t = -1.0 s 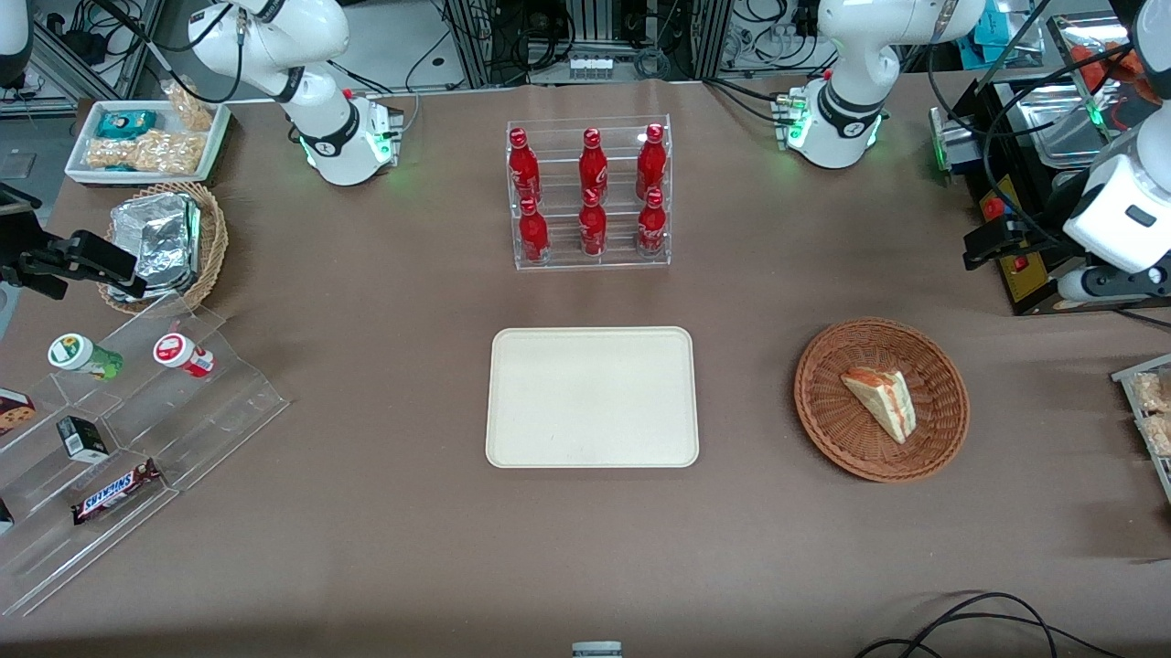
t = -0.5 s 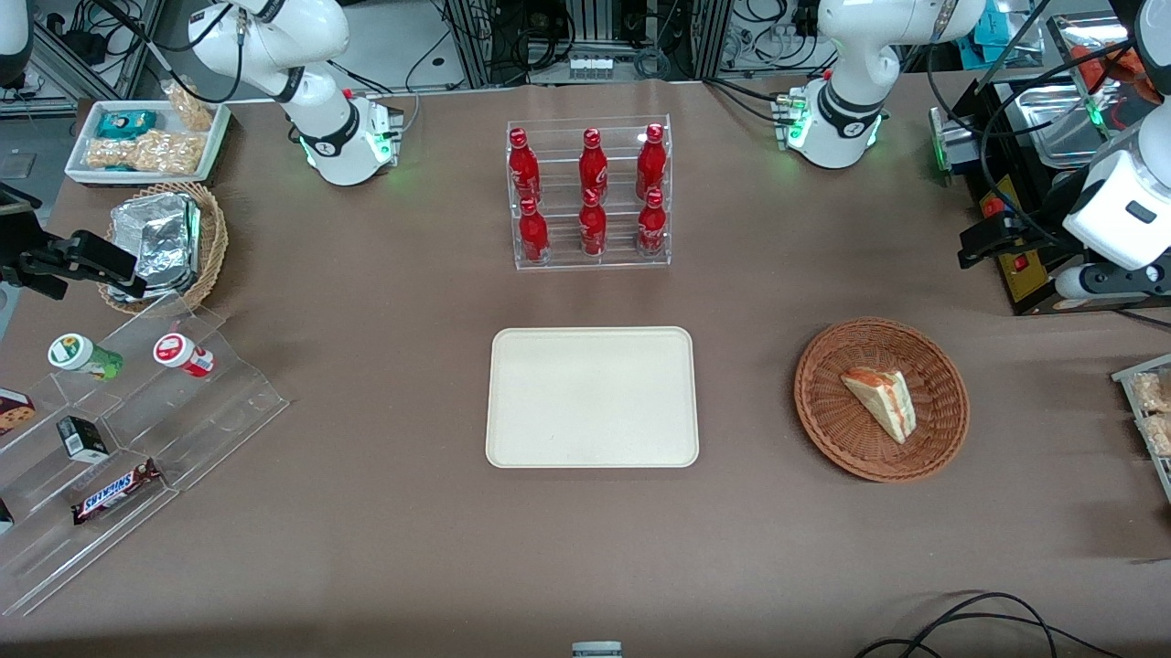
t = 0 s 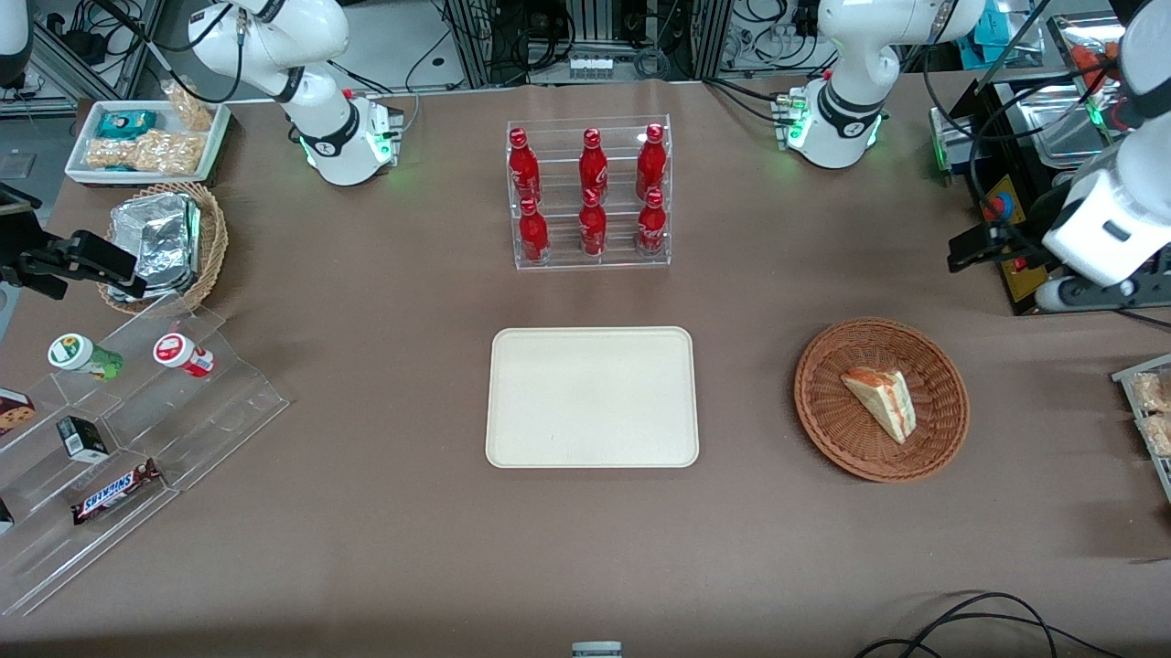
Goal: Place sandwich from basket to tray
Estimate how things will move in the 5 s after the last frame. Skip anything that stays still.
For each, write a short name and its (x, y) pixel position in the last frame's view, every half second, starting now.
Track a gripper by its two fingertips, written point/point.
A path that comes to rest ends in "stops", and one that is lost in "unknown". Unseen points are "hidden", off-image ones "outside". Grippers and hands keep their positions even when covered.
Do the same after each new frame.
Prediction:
triangular sandwich: (882, 400) (882, 400) (882, 400) (882, 400) (882, 400) (866, 376) (747, 396) (608, 409) (588, 403) stops
gripper: (953, 266)/(1024, 263) (906, 342)/(967, 338) (880, 391)/(923, 362) (868, 399)/(898, 360) (870, 390)/(884, 373) (881, 362)/(888, 354) (737, 364)/(743, 361) (605, 379)/(611, 378) (587, 374)/(592, 373) (576, 378)/(597, 373) (582, 336)/(639, 321)

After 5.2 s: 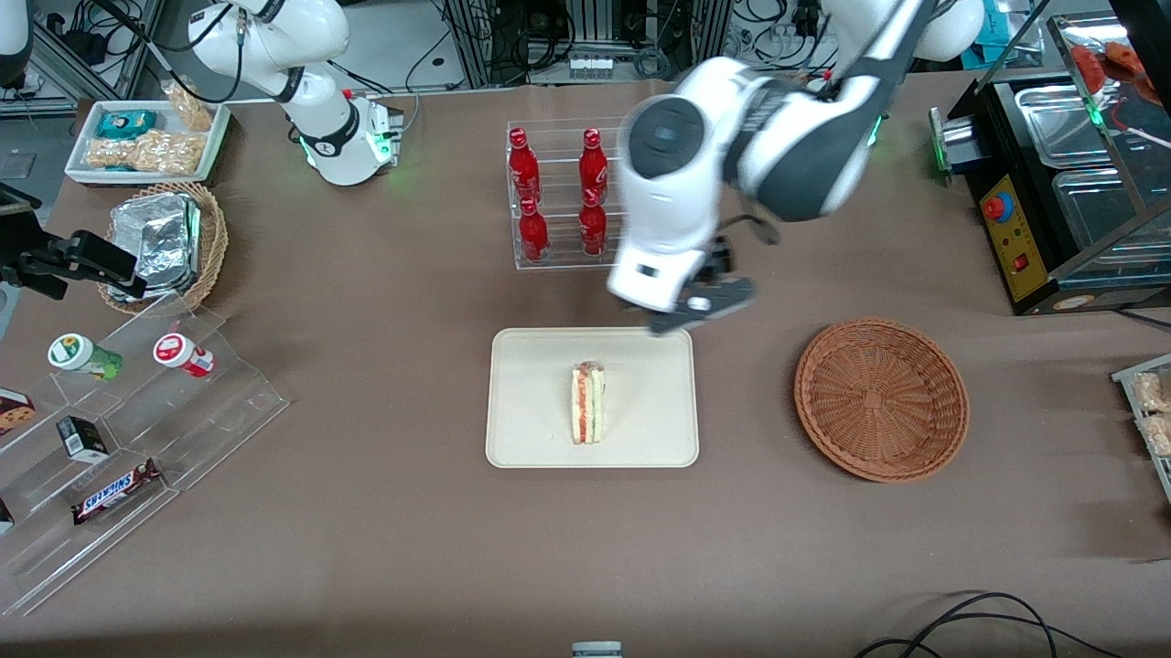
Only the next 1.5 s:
gripper: (649, 311)/(708, 288) (804, 327)/(863, 300) (892, 279)/(958, 264) (930, 261)/(1002, 261)

